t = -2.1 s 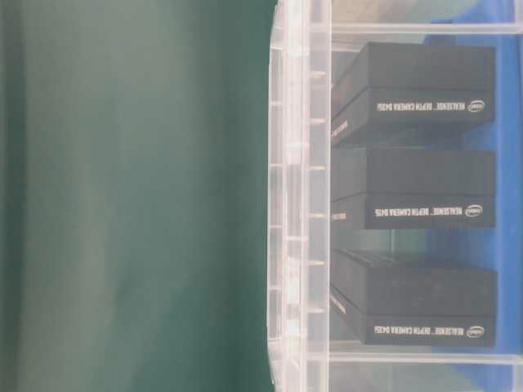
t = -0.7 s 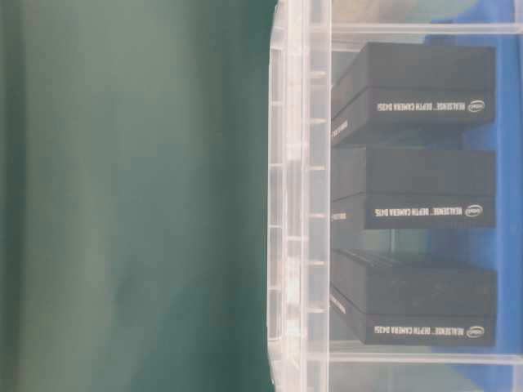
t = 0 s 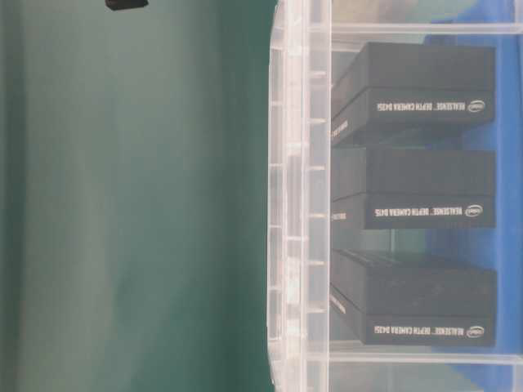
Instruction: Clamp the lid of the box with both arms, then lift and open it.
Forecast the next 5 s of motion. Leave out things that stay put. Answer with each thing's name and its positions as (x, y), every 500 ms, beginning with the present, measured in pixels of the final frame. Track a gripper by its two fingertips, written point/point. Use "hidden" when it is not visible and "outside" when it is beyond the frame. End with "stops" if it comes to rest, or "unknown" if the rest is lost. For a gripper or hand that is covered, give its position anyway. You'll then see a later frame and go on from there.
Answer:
clear plastic box lid: (289, 194) (289, 194) (289, 194) (289, 194) (289, 194) (289, 194) (266, 196) (241, 197) (217, 197) (200, 199) (196, 203)

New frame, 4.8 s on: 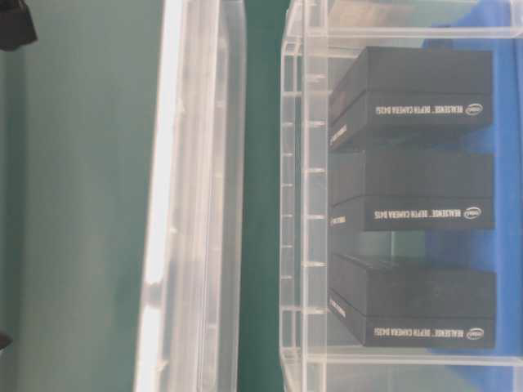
clear plastic box lid: (195, 203) (197, 204) (202, 206) (246, 206) (445, 204) hidden hidden hidden hidden hidden hidden

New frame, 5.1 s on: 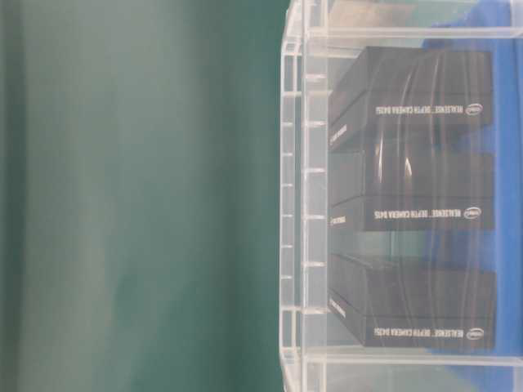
right black gripper: outside outside outside (50, 17)/(56, 15) (45, 41)/(53, 37) outside outside outside outside outside outside

